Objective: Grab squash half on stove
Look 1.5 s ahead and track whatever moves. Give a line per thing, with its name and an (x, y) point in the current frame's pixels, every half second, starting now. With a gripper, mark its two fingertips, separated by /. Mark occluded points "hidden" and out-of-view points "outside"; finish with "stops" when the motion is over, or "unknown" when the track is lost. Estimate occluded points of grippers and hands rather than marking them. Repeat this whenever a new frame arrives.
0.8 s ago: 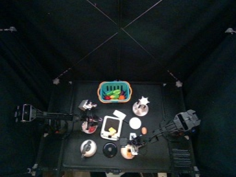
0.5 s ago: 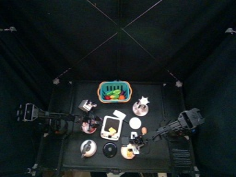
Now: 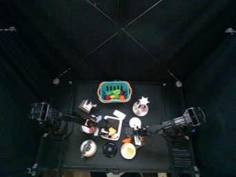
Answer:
left gripper: (107, 133)/(109, 131) (109, 135)/(111, 129) (111, 135)/(114, 127) (112, 134)/(114, 127)

